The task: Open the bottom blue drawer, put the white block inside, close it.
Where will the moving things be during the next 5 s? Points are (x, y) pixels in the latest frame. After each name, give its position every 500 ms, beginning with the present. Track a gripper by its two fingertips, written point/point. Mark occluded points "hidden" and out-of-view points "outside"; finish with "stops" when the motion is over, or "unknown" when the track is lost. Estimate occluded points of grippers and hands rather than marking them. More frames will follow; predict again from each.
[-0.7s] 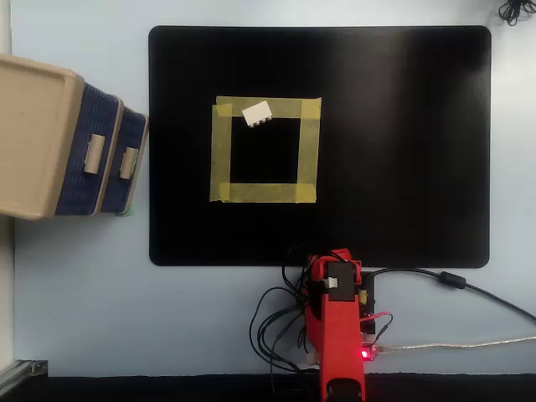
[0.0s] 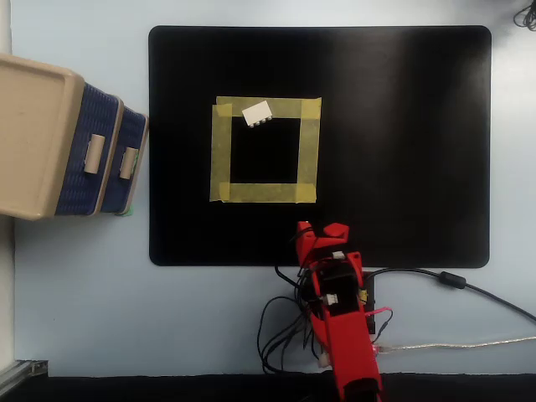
bottom blue drawer: (86, 155) (86, 155) (86, 155) (86, 155) (112, 159) (145, 165) (152, 166) stops
red robot gripper: (303, 224)/(331, 228) (208, 190)/(229, 190) (130, 164)/(146, 161) (121, 170)/(137, 167) (153, 170)/(165, 169) (195, 169)/(203, 170) (239, 120)/(249, 122) (245, 115)/(264, 111) (248, 116)/(268, 110) (248, 116)/(269, 108) (194, 146)/(221, 141)

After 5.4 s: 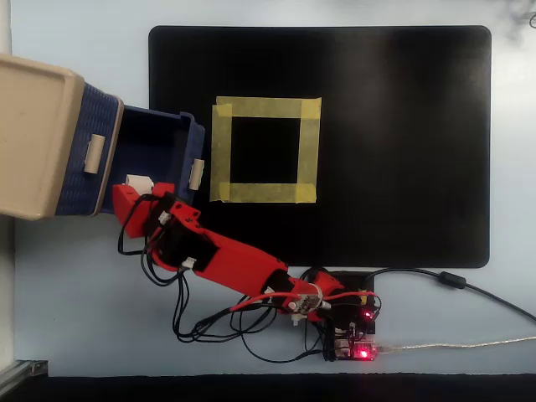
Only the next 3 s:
bottom blue drawer: (152, 166) (142, 164) (133, 163) (118, 160) (86, 155) stops
white block: (139, 185) (135, 174) (132, 162) (129, 153) hidden hidden hidden
red robot gripper: (121, 188)/(157, 186) (135, 181)/(162, 180) (149, 175)/(166, 175) (154, 168)/(164, 169) (164, 173)/(174, 175) (307, 228)/(318, 226) (320, 260)/(332, 258)

